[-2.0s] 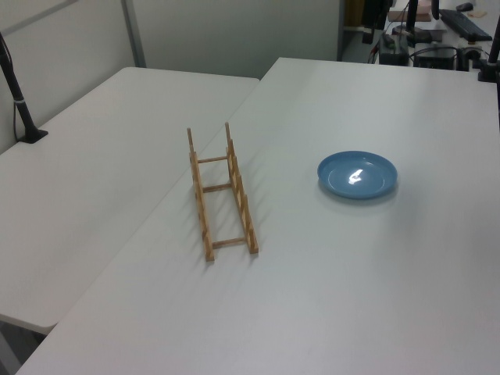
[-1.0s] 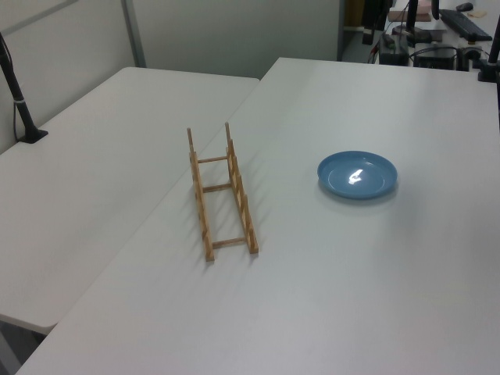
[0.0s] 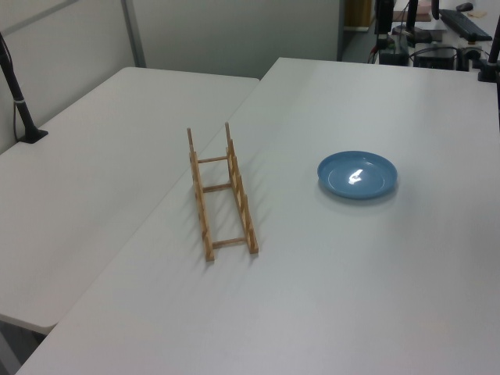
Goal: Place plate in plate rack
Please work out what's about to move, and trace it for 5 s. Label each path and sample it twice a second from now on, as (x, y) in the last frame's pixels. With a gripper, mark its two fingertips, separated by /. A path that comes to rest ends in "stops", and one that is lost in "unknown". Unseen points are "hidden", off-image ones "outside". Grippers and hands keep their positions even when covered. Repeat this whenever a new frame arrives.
blue plate: (357, 175) (357, 175) (357, 175) (357, 175) (357, 175) (358, 170) (356, 168) (349, 167) (331, 144) (304, 103) (277, 90)
gripper: (378, 34)/(379, 49) (386, 46)/(390, 60) (376, 84)/(378, 99) (373, 115)/(373, 130) (371, 134)/(368, 150) (369, 147)/(363, 161) (364, 154)/(362, 158) (360, 150)/(358, 153) (343, 114)/(342, 115) (321, 69)/(320, 70) (300, 56)/(299, 57)

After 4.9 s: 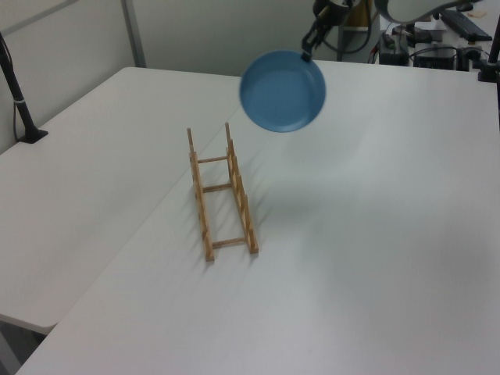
blue plate: (283, 91) (251, 92) (223, 117) (210, 131) (209, 139) (210, 151) (216, 161) (220, 165) stops
gripper: (305, 57)/(304, 58) (283, 60)/(281, 61) (257, 91)/(255, 92) (248, 111)/(246, 113) (248, 116)/(246, 117) (249, 128)/(247, 130) (255, 131)/(242, 141) (271, 117)/(238, 133) (294, 98)/(259, 112) (347, 69)/(314, 84) (392, 35)/(366, 48)

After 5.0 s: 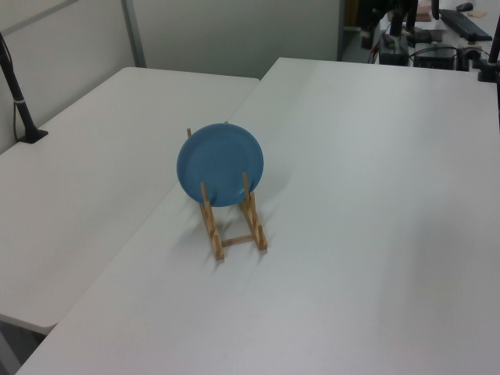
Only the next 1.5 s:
gripper: (392, 36)/(365, 48) (392, 23)/(377, 35) (388, 24)/(376, 37) (386, 25)/(374, 39)

